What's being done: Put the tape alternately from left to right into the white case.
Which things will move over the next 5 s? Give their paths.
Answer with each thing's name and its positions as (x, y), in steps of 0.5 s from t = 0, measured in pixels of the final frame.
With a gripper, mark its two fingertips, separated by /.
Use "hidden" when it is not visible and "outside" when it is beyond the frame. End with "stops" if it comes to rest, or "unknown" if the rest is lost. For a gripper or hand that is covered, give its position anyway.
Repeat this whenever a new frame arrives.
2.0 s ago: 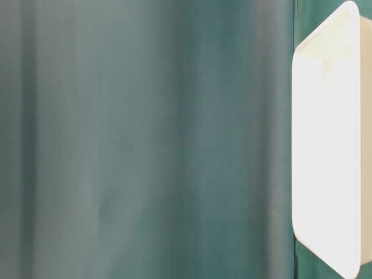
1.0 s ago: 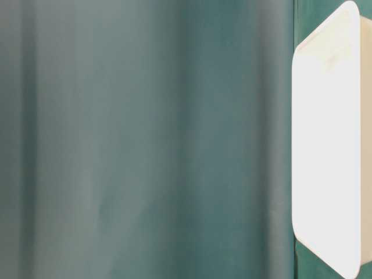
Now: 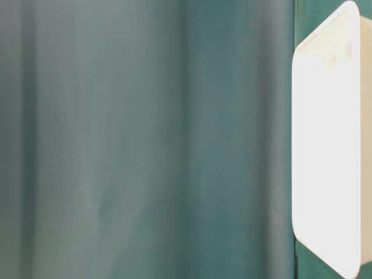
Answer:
right gripper: outside outside (242, 24)/(255, 7) (274, 51)/(294, 37) (278, 61)/(299, 49) (279, 61)/(299, 49) (292, 52)/(312, 35) (313, 33)/(334, 15) (346, 4)/(365, 0) outside outside

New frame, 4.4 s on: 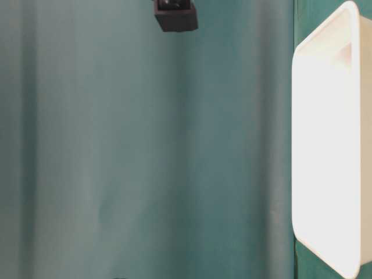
yellow tape roll: hidden hidden hidden hidden (320, 34) (304, 48) (306, 64) (323, 72) (339, 81) (349, 86) (350, 87)
right gripper: outside outside outside (366, 10)/(368, 3) (334, 25)/(348, 18) (305, 51)/(320, 49) (307, 69)/(317, 72) (313, 73)/(321, 74) (319, 78)/(326, 77) (319, 80)/(324, 78) (309, 79)/(315, 77)

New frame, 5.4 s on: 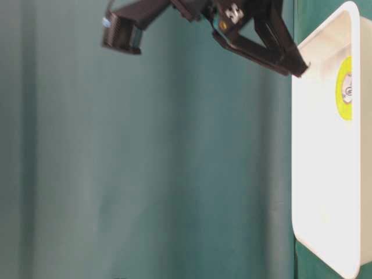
right gripper: (287, 73)/(303, 73) (270, 48)/(283, 34) (282, 48)/(298, 33) (309, 59)/(330, 46) (339, 78)/(368, 68) (342, 82)/(371, 73) stops

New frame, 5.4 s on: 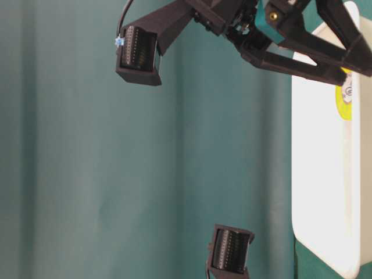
teal tape roll: hidden (364, 262) (342, 250) (313, 234) (284, 218) (299, 212) (314, 206) (326, 201) stops
left gripper: outside (360, 269)/(371, 278) (339, 253)/(346, 262) (312, 234)/(312, 239) (285, 214)/(278, 217) (284, 210)/(280, 213) (282, 207)/(283, 208) (280, 206)/(284, 207) (277, 211)/(281, 213) (281, 213)/(289, 217) (294, 229)/(308, 238)

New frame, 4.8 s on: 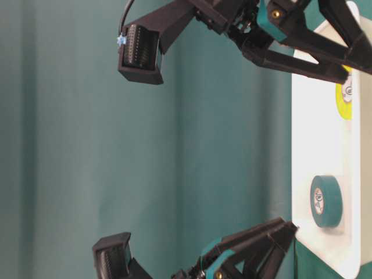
right gripper: (345, 80)/(371, 70) (345, 80)/(371, 70) (345, 80)/(371, 70) (345, 80)/(371, 70) (347, 86)/(371, 76) (349, 91)/(371, 82) (362, 105)/(371, 91) (371, 124)/(371, 100) (371, 142)/(371, 116) (371, 157)/(371, 135) (371, 164)/(371, 147)
left gripper: (282, 220)/(295, 227) (313, 243)/(329, 256) (333, 259)/(350, 273) (335, 261)/(353, 277) (335, 261)/(355, 278) (335, 260)/(357, 278) stops

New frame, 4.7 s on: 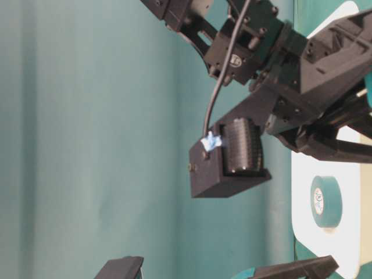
blue tape roll: hidden hidden hidden hidden (348, 166) (339, 163) (299, 124) (278, 108) (300, 98) (308, 92) (326, 91)
right gripper: (371, 163)/(371, 142) (371, 165)/(371, 150) (371, 167)/(371, 158) (371, 169)/(371, 166) (352, 161)/(371, 157) (340, 162)/(370, 158) (299, 124)/(320, 124) (277, 110)/(291, 111) (299, 100)/(313, 102) (302, 95)/(319, 96) (298, 95)/(325, 96)

